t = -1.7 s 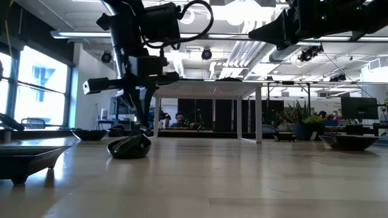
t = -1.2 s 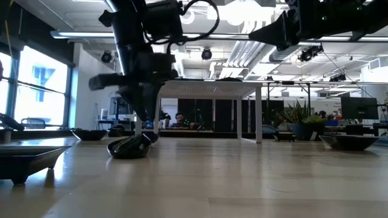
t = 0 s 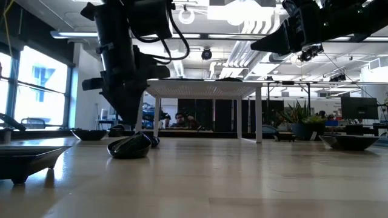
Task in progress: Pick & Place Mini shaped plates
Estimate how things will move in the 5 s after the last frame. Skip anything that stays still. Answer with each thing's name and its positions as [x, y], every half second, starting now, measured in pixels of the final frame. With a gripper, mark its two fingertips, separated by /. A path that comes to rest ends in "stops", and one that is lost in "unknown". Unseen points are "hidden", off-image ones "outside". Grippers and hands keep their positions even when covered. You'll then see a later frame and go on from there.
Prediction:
small black shaped dish: [147, 142] [149, 141] [151, 141] [152, 140] [152, 140] [152, 140] [151, 140] [147, 136] [147, 122] [154, 90] [162, 67]
robot's left gripper: [129, 124]/[133, 124] [128, 139]/[134, 138] [128, 129]/[135, 127] [137, 129]/[147, 126] [136, 132]/[144, 130] [136, 136]/[144, 134] [136, 143]/[141, 142] [139, 136]/[140, 136] [142, 123]/[142, 123] [151, 69]/[151, 69] [159, 62]/[159, 62]

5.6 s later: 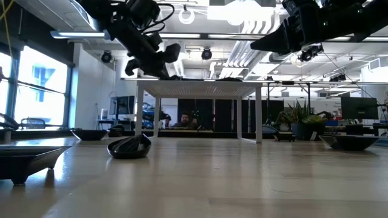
robot's left gripper: [169, 77]/[169, 77] [170, 77]/[170, 77] [170, 77]/[173, 77] [169, 79]/[174, 78] [174, 72]/[174, 72] [175, 77]/[175, 77] [177, 74]/[177, 74] [180, 81]/[180, 81] [175, 83]/[175, 83] [179, 70]/[179, 70] [185, 75]/[185, 75]

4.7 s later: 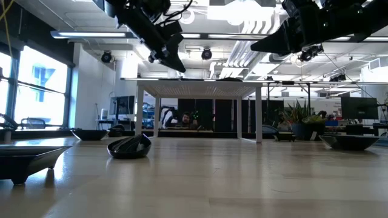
robot's left gripper: [185, 71]/[185, 71] [184, 76]/[184, 76] [183, 78]/[183, 78] [183, 73]/[183, 73] [183, 79]/[183, 79] [179, 78]/[179, 78] [184, 75]/[184, 75] [182, 81]/[182, 81] [165, 70]/[165, 70] [157, 61]/[157, 61] [150, 67]/[150, 67]

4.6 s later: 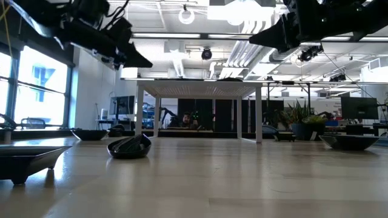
black flared bowl: [349, 142] [349, 142] [349, 142] [349, 142] [349, 142] [349, 142] [351, 136] [354, 137] [357, 140] [356, 143] [336, 142]
robot's left gripper: [153, 64]/[153, 64] [150, 68]/[150, 68] [149, 72]/[149, 72] stops
robot's right gripper: [249, 40]/[249, 40] [260, 57]/[260, 57] [318, 93]/[325, 96] [352, 121]/[368, 124] [381, 136]/outside [354, 131]/[369, 132] [353, 147]/[369, 150] [346, 143]/[355, 144] [353, 133]/[366, 135] [335, 143]/[336, 143] [308, 117]/[310, 119]

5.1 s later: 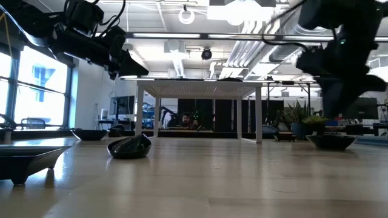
black flared bowl: [332, 142] [332, 142] [320, 135] [307, 125] [264, 61] hidden hidden hidden hidden hidden hidden
robot's right gripper: [327, 118]/[332, 120] [344, 134]/[354, 135] [341, 141]/[347, 142] [330, 129]/[330, 129] [268, 50]/[268, 50] [243, 53]/[243, 54] [238, 67]/[239, 68] [227, 48]/[228, 48] [223, 40]/[223, 40] [233, 43]/[233, 43] [234, 42]/[234, 42]

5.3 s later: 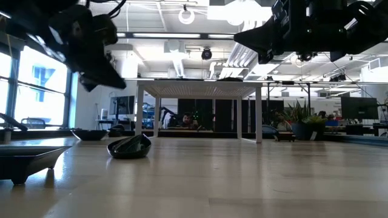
black ribbed mini dish: [129, 147] [129, 147] [129, 147] [126, 147] [123, 132] [145, 78] [156, 63] [159, 73] [160, 74] [161, 76] hidden
robot's left gripper: [125, 85]/[125, 84] [119, 114]/[125, 108] [118, 137]/[128, 132] [122, 142]/[127, 140] [126, 129]/[126, 129] [148, 65]/[148, 65] [158, 57]/[158, 57] [160, 72]/[160, 72] [160, 71]/[160, 71] [161, 74]/[161, 74] [160, 74]/[163, 72]

